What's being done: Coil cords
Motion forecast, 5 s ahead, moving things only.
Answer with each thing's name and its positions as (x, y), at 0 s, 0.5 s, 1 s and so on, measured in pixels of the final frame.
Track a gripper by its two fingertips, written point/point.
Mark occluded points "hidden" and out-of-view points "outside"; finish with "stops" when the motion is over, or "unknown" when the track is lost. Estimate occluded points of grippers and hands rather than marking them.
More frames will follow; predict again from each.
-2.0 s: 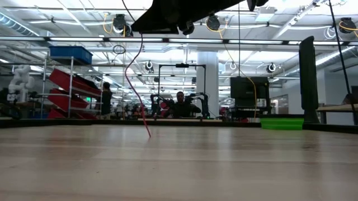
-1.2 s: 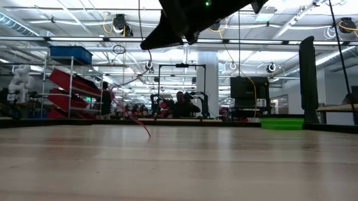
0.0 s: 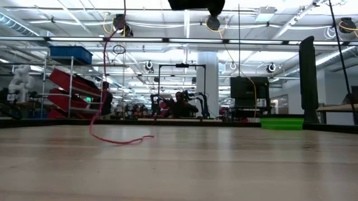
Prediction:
red cord: (103, 95) (124, 94) (124, 94) (122, 93) (120, 94) (122, 95) (122, 95) (120, 94) (118, 94) stops

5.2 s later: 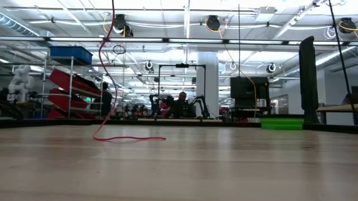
red cord: (116, 94) (120, 95) (123, 96) (125, 98) (131, 97) (122, 95) (111, 94) (115, 95) (117, 94) (113, 95) (112, 95)
right gripper: outside outside outside outside outside outside (116, 7)/(122, 18) (98, 2)/(104, 12) (97, 7)/(105, 20) (97, 5)/(106, 20) (97, 3)/(106, 18)

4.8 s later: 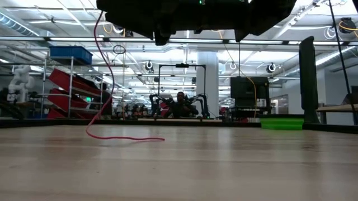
red cord: (111, 95) (114, 95) (114, 95) (93, 93) (114, 93) (114, 93) (112, 93) stops
right gripper: (97, 3)/(106, 19) (97, 3)/(105, 17) (96, 3)/(104, 17) (74, 25)/(78, 31) (87, 37)/(91, 44) (92, 51)/(101, 57) (95, 54)/(101, 59) (98, 56)/(101, 60) (99, 62)/(102, 65) (100, 67)/(103, 71) (99, 67)/(102, 71)

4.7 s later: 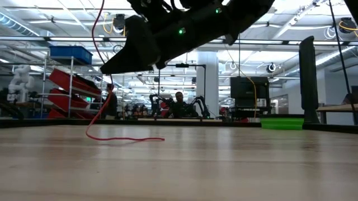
red cord: (111, 93) (110, 93) (110, 93) (110, 93) (133, 94) (156, 95) (165, 78) (159, 51) (164, 32) (190, 30) (178, 19)
right gripper: (100, 69)/(103, 73) (99, 66)/(102, 70) (98, 62)/(101, 67) (97, 59)/(100, 64) (122, 56)/(126, 61) (148, 53)/(152, 58) outside outside outside outside outside

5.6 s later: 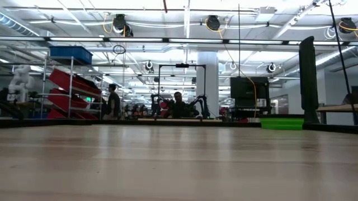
red cord: (165, 6) (136, 6) (115, 10) (109, 17) (108, 28) (117, 40) (128, 41) (144, 42) hidden hidden hidden

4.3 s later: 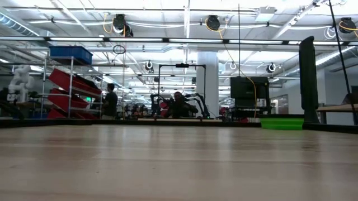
red cord: hidden hidden (117, 4) (110, 17) (89, 35) (70, 46) (79, 41) (87, 38) (78, 43) (67, 43) (80, 40)
right gripper: outside outside (101, 0)/(109, 10) (98, 10)/(108, 22) (94, 10)/(104, 23) (89, 0)/(98, 13) (88, 0)/(97, 11) (87, 0)/(95, 10) (83, 4)/(91, 16) (76, 9)/(85, 22) (78, 11)/(85, 23)

